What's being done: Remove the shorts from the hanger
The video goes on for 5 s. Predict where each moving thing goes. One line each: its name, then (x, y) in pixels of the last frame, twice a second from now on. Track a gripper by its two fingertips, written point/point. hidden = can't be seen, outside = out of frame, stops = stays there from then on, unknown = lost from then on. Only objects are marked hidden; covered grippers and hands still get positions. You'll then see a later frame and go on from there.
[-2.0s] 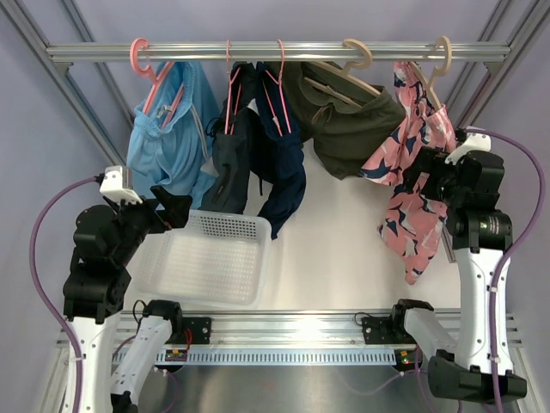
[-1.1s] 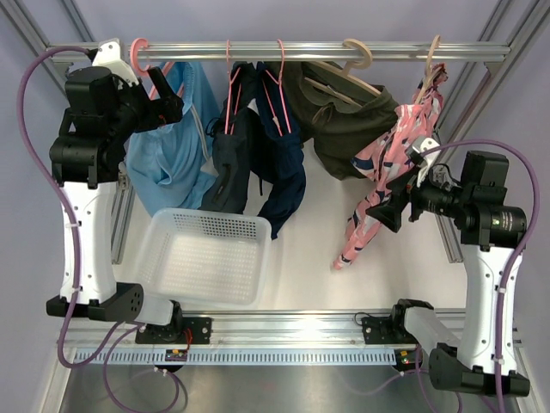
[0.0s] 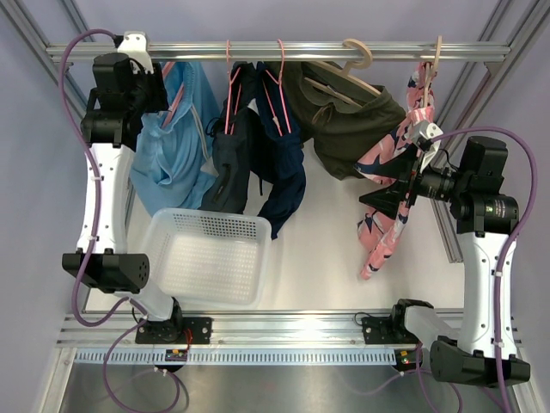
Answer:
light blue shorts: (174, 145) (180, 140) (176, 133) (176, 145) (189, 157) (225, 164) (261, 172) (285, 195) (282, 201) (281, 203) (275, 207)
thick pink plastic hanger: (161, 93) (162, 89) (159, 84) (159, 113) (174, 133) (209, 141) (243, 149) (284, 164) (284, 169) (272, 179) (271, 176)
robot's left gripper: (150, 92)/(164, 92) (158, 100)/(159, 100) (155, 95)/(156, 95) (159, 125)/(161, 125) (157, 151)/(159, 151) (157, 149)/(159, 150) (230, 156)/(231, 157) (280, 174)/(281, 175) (282, 181)/(283, 182) (259, 194)/(260, 195) (255, 197)/(255, 198)
robot's right gripper: (360, 197)/(373, 171) (360, 192)/(372, 166) (359, 191)/(371, 166) (357, 193)/(367, 168) (338, 207)/(343, 179) (320, 192)/(323, 160) (329, 163)/(343, 141) (340, 156)/(363, 147) (340, 147)/(340, 147) (375, 115)/(375, 115) (362, 134)/(362, 134)

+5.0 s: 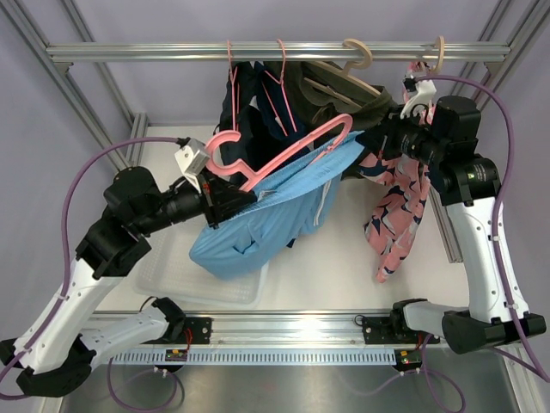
light blue shorts: (274, 207) (281, 222) (279, 224) (276, 236) (290, 251) (314, 237) (303, 253) stops
thick pink plastic hanger: (271, 176) (301, 136) (297, 109) (285, 92) (281, 103) (194, 139) (166, 172) (169, 138) (156, 99) (153, 97) (145, 99)
robot's left gripper: (256, 195)/(257, 196) (289, 152)/(290, 153) (284, 130)/(285, 131) (276, 112)/(277, 113) (269, 127)/(270, 128) (189, 153)/(190, 153) (165, 182)/(167, 182) (169, 136)/(170, 136) (155, 98)/(156, 97) (153, 94)/(155, 94) (144, 106)/(159, 101)
robot's right gripper: (360, 136)/(360, 136) (337, 190)/(337, 190) (329, 205)/(329, 205) (325, 232)/(325, 232) (348, 213)/(348, 213) (363, 162)/(363, 162) (342, 203)/(342, 203) (329, 228)/(339, 200) (330, 232)/(339, 205) stops

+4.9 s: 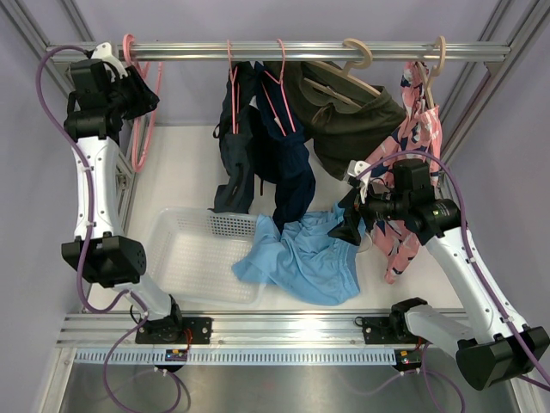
light blue shorts: (304, 256) (304, 256) (304, 256) (304, 257) (299, 260) (267, 246) (203, 222) (169, 188) (160, 191) (184, 220) (208, 249)
robot's left gripper: (144, 102)/(157, 98) (126, 120)/(158, 109) (141, 200)/(170, 188) (144, 217)/(172, 203) (139, 208)/(168, 195) (136, 205)/(166, 195) (128, 209)/(161, 200) (116, 208)/(153, 203) (111, 206)/(150, 202) (113, 205)/(151, 202) (156, 191)/(181, 186)
robot's right gripper: (329, 233)/(338, 206) (328, 242)/(334, 215) (316, 264)/(325, 238) (312, 254)/(316, 245) (316, 253)/(316, 253) (268, 210)/(268, 210) (200, 185)/(200, 185) (160, 152)/(160, 152) (148, 154)/(148, 154) (216, 241)/(216, 241) (239, 269)/(236, 247)

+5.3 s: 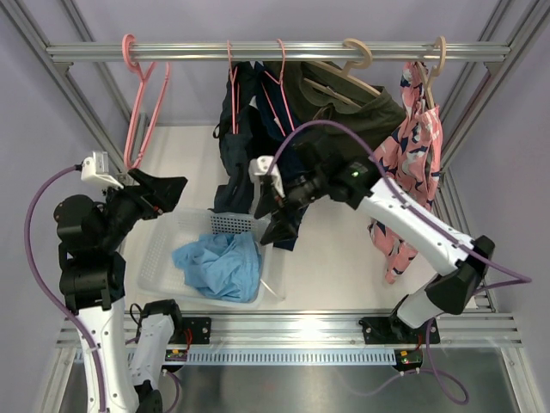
dark grey shorts: (238, 145) (238, 145) (238, 145) (238, 145) (238, 145) (236, 145) (232, 143) (224, 153) (217, 170) (229, 182) (259, 190)
thin pink wire hanger: (235, 96) (235, 96) (235, 96) (235, 96) (235, 96) (234, 96) (228, 93) (217, 105) (209, 129) (223, 148) (258, 158)
robot's left gripper: (163, 183)/(185, 176) (200, 142)/(220, 137) (219, 99)/(237, 97) (225, 96)/(239, 95) (232, 96)/(237, 96) (234, 98)/(239, 98) (235, 98)/(236, 98) (217, 87)/(218, 87) (205, 135)/(206, 135) (221, 151)/(221, 151) (255, 162)/(255, 163)
robot's right gripper: (261, 242)/(255, 218) (289, 219)/(288, 197) (306, 211)/(308, 192) (308, 208)/(311, 190) (309, 208)/(312, 191) (309, 206)/(313, 189) (311, 204)/(314, 188) (311, 204)/(315, 187) (314, 193)/(319, 176) (322, 137)/(336, 104) (320, 157)/(338, 129)

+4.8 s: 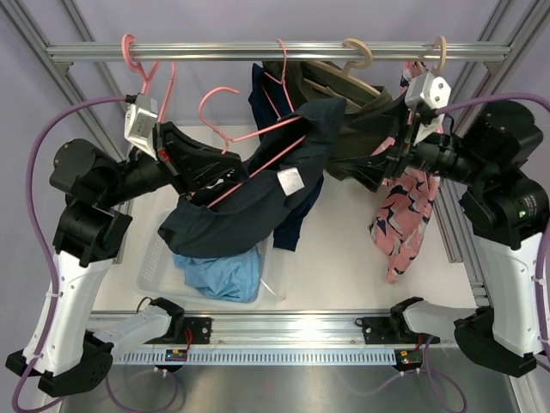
dark grey shorts: (253, 188) (270, 194) (297, 187) (312, 198) (333, 211) (358, 220) (343, 267) (342, 274) stops
thin pink wire hanger: (248, 156) (278, 163) (289, 154) (284, 126) (267, 95) (219, 118) (218, 143) (205, 119) (191, 94) (191, 96) (187, 103)
robot's left gripper: (240, 157)/(240, 157) (277, 167)/(277, 167) (273, 177)/(273, 177) (281, 152)/(281, 152) (264, 116)/(264, 116) (220, 134)/(221, 134) (219, 146)/(219, 146) (206, 113)/(206, 113) (192, 90)/(193, 90) (192, 93)/(195, 93) (171, 94)/(196, 89)
robot's right gripper: (332, 158)/(346, 122) (333, 134)/(333, 134) (388, 118)/(388, 118) (350, 164)/(350, 164) (372, 136)/(372, 136) (375, 137)/(375, 137) (351, 211)/(351, 211) (339, 220)/(349, 206) (336, 218)/(347, 203) (336, 218)/(346, 202) (338, 229)/(347, 210)

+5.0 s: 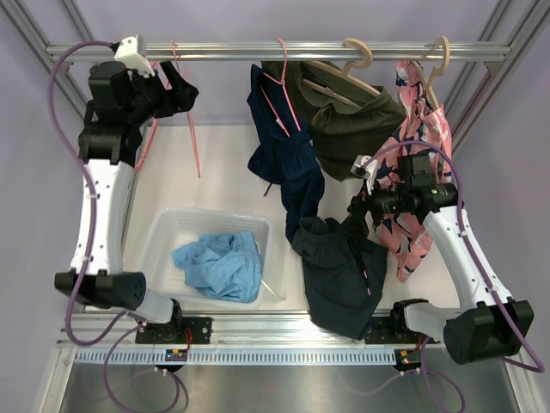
dark grey shorts: (341, 274) (341, 274) (341, 276) (339, 281) (320, 259) (284, 207) (224, 167) (199, 212) (208, 258) (205, 272) (204, 274)
robot's left gripper: (171, 94)/(196, 89) (150, 141)/(184, 141) (143, 186)/(178, 187) (142, 192)/(176, 194) (146, 190)/(179, 194) (130, 179)/(166, 189) (113, 188)/(154, 203) (98, 201)/(142, 217) (103, 199)/(147, 214) (110, 197)/(151, 211) (130, 186)/(166, 199)
robot's right gripper: (338, 229)/(347, 210) (324, 255)/(339, 234) (327, 261)/(343, 240) (329, 260)/(331, 256) (333, 262)/(333, 261) (302, 196)/(302, 195) (226, 117)/(226, 116) (204, 180)/(204, 180) (218, 249)/(218, 248) (222, 269)/(222, 268) (224, 278)/(226, 257)

